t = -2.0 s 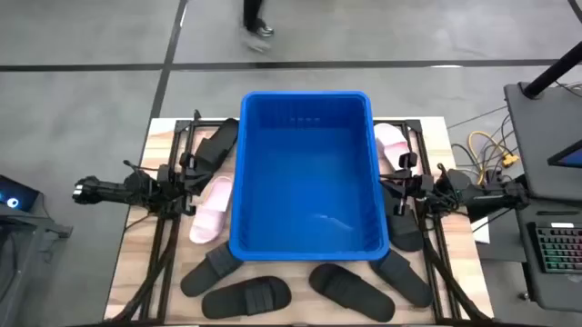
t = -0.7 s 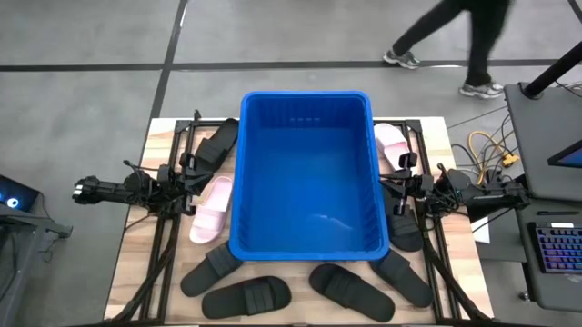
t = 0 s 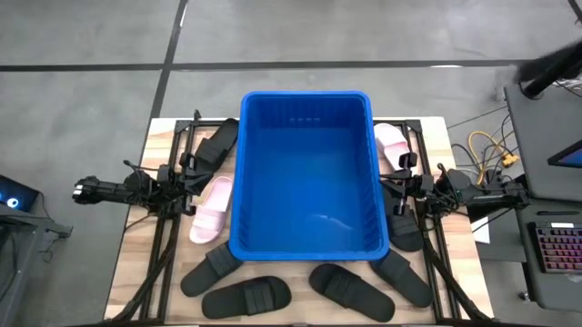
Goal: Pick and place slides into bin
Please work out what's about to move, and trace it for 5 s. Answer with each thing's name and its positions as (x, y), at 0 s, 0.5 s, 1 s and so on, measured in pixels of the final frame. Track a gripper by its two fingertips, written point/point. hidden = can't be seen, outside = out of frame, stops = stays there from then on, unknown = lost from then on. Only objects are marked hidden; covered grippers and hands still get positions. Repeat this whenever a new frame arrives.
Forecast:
robot's left gripper: (218, 178)/(218, 178) (218, 178)/(218, 178) (218, 178)/(218, 178) (217, 177)/(217, 177) (191, 164)/(191, 164) (191, 155)/(190, 162) (192, 141)/(187, 154) (201, 140)/(197, 155) (202, 139)/(198, 155) (204, 139)/(201, 153) (207, 137)/(203, 149)
robot's right gripper: (378, 180)/(378, 177) (378, 180)/(378, 177) (378, 180)/(378, 177) (385, 175)/(384, 173) (404, 146)/(402, 145) (404, 140)/(403, 136) (400, 138)/(400, 133) (396, 161)/(393, 157) (396, 182)/(392, 180) (401, 219)/(401, 219) (425, 256)/(429, 253)

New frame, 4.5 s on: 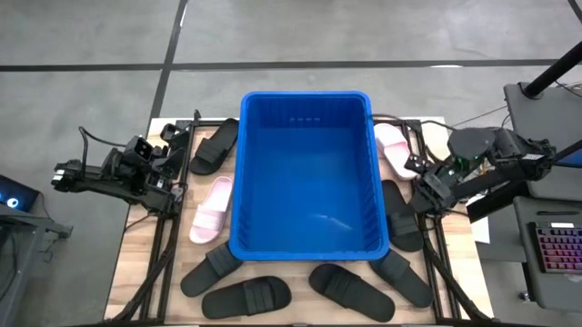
robot's left gripper: (204, 139)/(201, 153) (207, 137)/(203, 149) (213, 139)/(211, 152) (214, 139)/(212, 152) (215, 139)/(212, 152) (216, 140)/(214, 153) (218, 141)/(216, 154) (223, 143)/(222, 156) (227, 145)/(225, 158) (230, 147)/(229, 159) (234, 148)/(234, 161)
robot's right gripper: (401, 219)/(401, 219) (425, 256)/(429, 253) (411, 266)/(420, 264) (388, 279)/(396, 279) (378, 284)/(384, 281) (359, 204)/(363, 196) (385, 189)/(387, 186) (375, 248)/(376, 247) (409, 279)/(412, 278) (416, 274)/(419, 273) (413, 283)/(416, 282)

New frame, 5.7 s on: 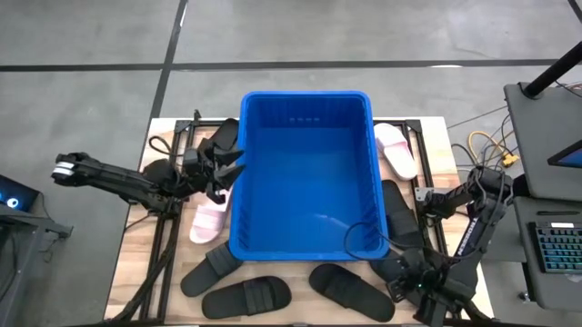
black slide sandal: (401, 277) (401, 277) (401, 277) (400, 277) (399, 276) (399, 275) (399, 274) (390, 264) (382, 253) (372, 234) (360, 186)
robot's right gripper: (396, 280)/(407, 274) (397, 281)/(407, 275) (397, 281)/(406, 274) (390, 279)/(400, 273) (381, 270)/(390, 264) (381, 265)/(384, 263) (384, 273)/(384, 273) (385, 293)/(385, 293) (375, 294)/(375, 293) (358, 239)/(358, 239) (349, 191)/(349, 191)

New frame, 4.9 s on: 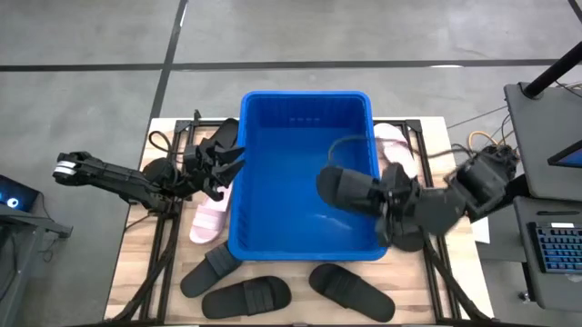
black slide sandal: (363, 193) (348, 158) (323, 138) (306, 128) (300, 125) (296, 132) (296, 131) (290, 128) (300, 122) (306, 121) (306, 127)
robot's left gripper: (244, 148)/(244, 159) (244, 147)/(245, 159) (243, 147)/(245, 160) (231, 140)/(233, 154) (227, 139)/(228, 153) (228, 139)/(230, 153) (227, 138)/(229, 152) (228, 138)/(230, 151) (235, 140)/(238, 152) (249, 135)/(251, 139) (258, 138)/(259, 138)
robot's right gripper: (350, 201)/(350, 200) (335, 162)/(335, 162) (309, 144)/(309, 144) (288, 137)/(288, 136) (286, 127)/(287, 127) (282, 136)/(282, 136) (279, 134)/(279, 134) (274, 130)/(274, 130) (286, 125)/(286, 125) (293, 129)/(293, 128) (291, 135)/(292, 135)

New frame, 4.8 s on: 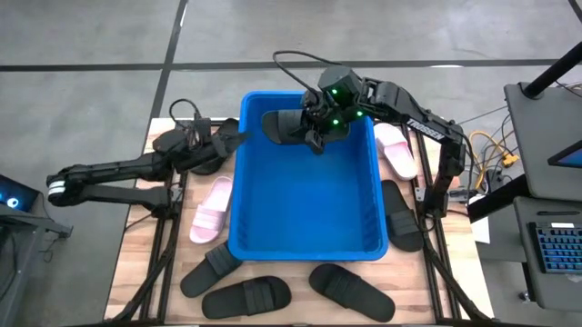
black slide sandal: (306, 126) (306, 127) (305, 131) (304, 137) (303, 142) (303, 148) (301, 170) (296, 168) (294, 166) (300, 163) (302, 152)
robot's left gripper: (251, 132)/(251, 132) (263, 135)/(263, 135) (270, 130)/(270, 130) (272, 124)/(272, 124) (271, 126)/(271, 127) (271, 137)/(270, 137) (270, 147)/(270, 148) (275, 150)/(275, 151) (274, 140)/(274, 141) (285, 137)/(285, 138) (283, 126)/(283, 127)
robot's right gripper: (292, 134)/(292, 134) (292, 137)/(292, 137) (292, 142)/(292, 141) (291, 143)/(291, 142) (295, 146)/(295, 141) (308, 145)/(307, 134) (323, 139)/(323, 130) (333, 148)/(334, 139) (333, 148)/(334, 140) (329, 156)/(332, 147) (327, 155)/(329, 144)

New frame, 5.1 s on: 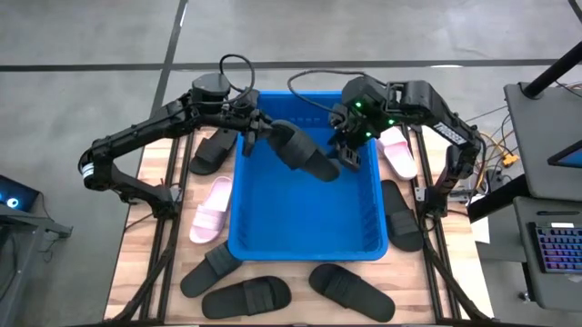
black slide sandal: (302, 150) (302, 150) (302, 149) (302, 149) (302, 148) (303, 150) (311, 146) (312, 117) (321, 81) (318, 85) (308, 108)
robot's left gripper: (283, 126)/(283, 127) (283, 126)/(283, 127) (283, 125)/(283, 126) (282, 126)/(282, 127) (280, 124)/(280, 125) (281, 116)/(280, 127) (250, 85)/(256, 103) (224, 79)/(231, 97) (225, 81)/(234, 99) (223, 78)/(232, 96) (223, 77)/(233, 95)
robot's right gripper: (327, 157)/(328, 146) (319, 162)/(320, 148) (318, 155)/(321, 140) (315, 159)/(317, 147) (313, 157)/(314, 153) (313, 158)/(314, 154) (323, 155)/(324, 152) (307, 117)/(308, 114) (321, 84)/(322, 82) (320, 112)/(319, 108) (322, 128)/(323, 126)

